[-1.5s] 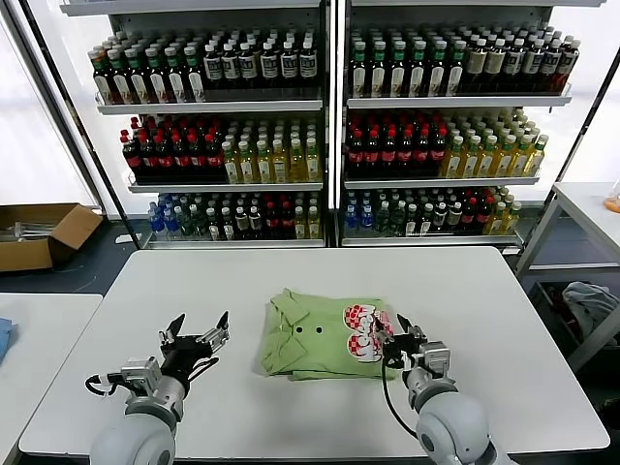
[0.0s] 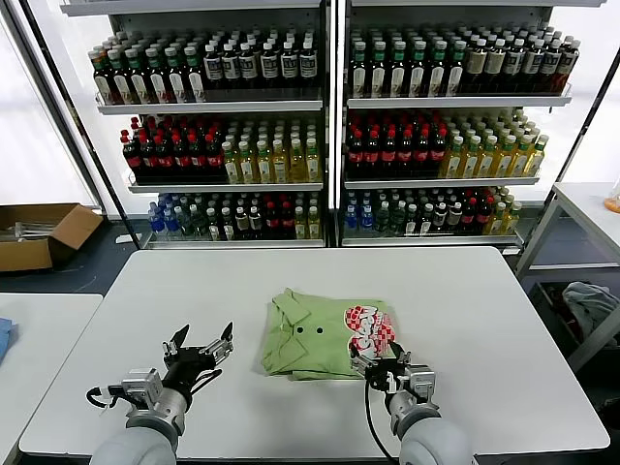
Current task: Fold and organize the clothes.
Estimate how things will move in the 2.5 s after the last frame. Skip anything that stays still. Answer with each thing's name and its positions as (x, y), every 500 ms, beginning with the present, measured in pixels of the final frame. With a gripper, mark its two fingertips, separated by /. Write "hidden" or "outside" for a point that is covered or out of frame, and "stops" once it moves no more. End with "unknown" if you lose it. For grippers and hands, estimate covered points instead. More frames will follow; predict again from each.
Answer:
robot's left gripper: (188, 328)/(229, 325) (189, 330)/(229, 327) (189, 322)/(230, 320) (176, 296)/(219, 292) (175, 291)/(219, 290) (172, 290)/(218, 290)
robot's right gripper: (395, 343)/(358, 345) (376, 349)/(338, 354) (395, 334)/(357, 337) (479, 305)/(436, 302) (504, 303)/(458, 298) (510, 303)/(463, 298)

